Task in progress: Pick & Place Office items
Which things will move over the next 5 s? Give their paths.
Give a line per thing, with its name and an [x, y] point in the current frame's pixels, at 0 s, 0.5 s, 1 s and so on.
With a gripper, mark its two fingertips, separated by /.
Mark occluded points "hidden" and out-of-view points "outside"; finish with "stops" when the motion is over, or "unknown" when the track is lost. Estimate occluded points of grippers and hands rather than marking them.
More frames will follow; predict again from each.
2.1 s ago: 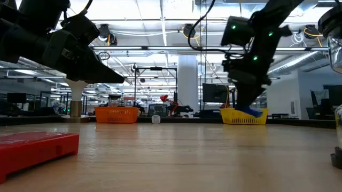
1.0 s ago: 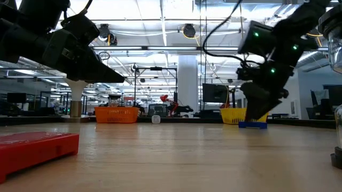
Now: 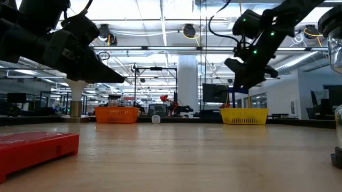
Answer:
blue rectangular block: [238, 90] [240, 100] hidden hidden hidden hidden hidden hidden hidden hidden hidden
robot's left gripper: [124, 79]/[123, 79] [124, 79]/[123, 79] [124, 79]/[123, 79] [124, 79]/[123, 79] [126, 74]/[125, 73] [127, 72]/[127, 71] [147, 88]/[147, 88] [148, 101]/[150, 102] [155, 111]/[158, 112] [155, 115]/[157, 116] [154, 119]/[156, 120]
robot's right gripper: [235, 91]/[242, 92] [235, 103]/[242, 104] [236, 109]/[243, 109] [243, 109]/[251, 109] [241, 99]/[251, 100] [231, 84]/[233, 85] [222, 77]/[222, 78] [221, 75]/[221, 75] [221, 75]/[221, 75] [220, 73]/[220, 73] [219, 72]/[219, 72]

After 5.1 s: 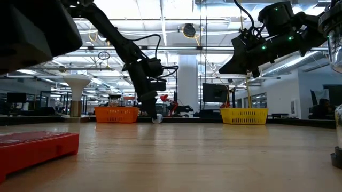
teal and white plug adapter: [157, 118] [159, 119] [161, 119] [163, 119] [163, 119] [163, 119] [165, 119] [168, 106] [185, 89] [204, 94] [207, 121]
robot's left gripper: [155, 119]/[156, 120] [154, 118]/[155, 119] [154, 119]/[154, 119] [162, 109]/[163, 110] [165, 111]/[169, 112] [164, 117]/[167, 118] [163, 119]/[165, 120] [160, 106]/[161, 106] [186, 88]/[185, 87] [202, 95]/[200, 95] [204, 121]/[202, 122]

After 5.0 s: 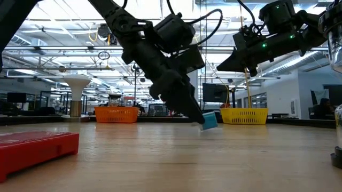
teal and white plug adapter: [207, 121] [199, 124] [199, 124] [199, 124] [199, 124] hidden hidden hidden hidden hidden hidden
robot's left gripper: [204, 121]/[202, 122] [166, 102]/[162, 103] [129, 60]/[129, 60] [115, 58]/[114, 58] [115, 58]/[114, 58] [115, 59]/[114, 58] [115, 59]/[114, 58] [115, 59]/[114, 58] [115, 59]/[114, 58] [115, 58]/[115, 57] [113, 69]/[112, 68]
robot's right gripper: [217, 69]/[217, 69] [216, 67]/[216, 67] [213, 68]/[213, 68] [199, 80]/[203, 83] [196, 115]/[202, 117] [199, 128]/[202, 127] [299, 51]/[298, 58] outside outside outside outside

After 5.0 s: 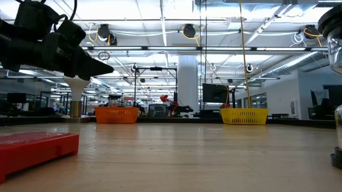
hourglass with black caps: [338, 88] hidden hidden hidden [160, 74] [141, 93] [134, 106] stops
robot's left gripper: [113, 69]/[112, 68] [113, 69]/[112, 69] [113, 69]/[112, 69] [113, 71]/[113, 71] [111, 72]/[111, 72] [109, 75]/[110, 75] [110, 75]/[110, 75] [110, 75]/[110, 74] [121, 71]/[122, 70] [141, 81]/[146, 77] [136, 95]/[145, 95]
robot's right gripper: outside outside outside/[313, 71] outside/[299, 52] [159, 61]/[164, 66] [128, 82]/[134, 85] [129, 100]/[135, 102] [131, 89]/[142, 91] [174, 79]/[175, 79] [199, 61]/[199, 61] [202, 60]/[202, 60]

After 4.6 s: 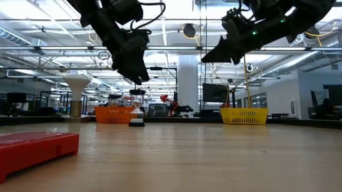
hourglass with black caps: [137, 108] [136, 107] [134, 101] [128, 88] [128, 98] [128, 106] stops
red rectangular block: [33, 151] [33, 151] [33, 151] [33, 151] [33, 151] [33, 151] [33, 151] [33, 151] [33, 151] [33, 151] [68, 144]
robot's left gripper: [142, 84]/[148, 81] [137, 98]/[145, 98] [135, 96]/[139, 96] [125, 84]/[130, 84] [126, 94]/[132, 94] [127, 96]/[134, 97] [122, 78]/[129, 77] [96, 76]/[94, 75] [72, 79]/[42, 77] [71, 127]/outside [99, 137]/[31, 159]

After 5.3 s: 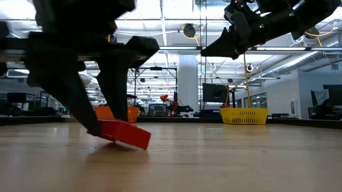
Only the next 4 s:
red rectangular block: [120, 133] [127, 133] [131, 132] [129, 133] [136, 130] [178, 113] [220, 95] [224, 107] [228, 119]
robot's left gripper: [115, 127]/[90, 135] [120, 129]/[87, 138] [132, 126]/[102, 137] [138, 113]/[109, 120] [133, 134]/[116, 139] [209, 92]/[208, 94] [216, 98]/[220, 98] [223, 113]/[230, 114] [203, 102]/[204, 103]
robot's right gripper: [201, 54]/[201, 54] [201, 54]/[201, 54] [201, 54]/[201, 54] [201, 54]/[201, 54] [202, 53]/[202, 53] [225, 51]/[225, 51] [239, 46]/[239, 46] [239, 47]/[239, 47] [240, 53]/[240, 53]

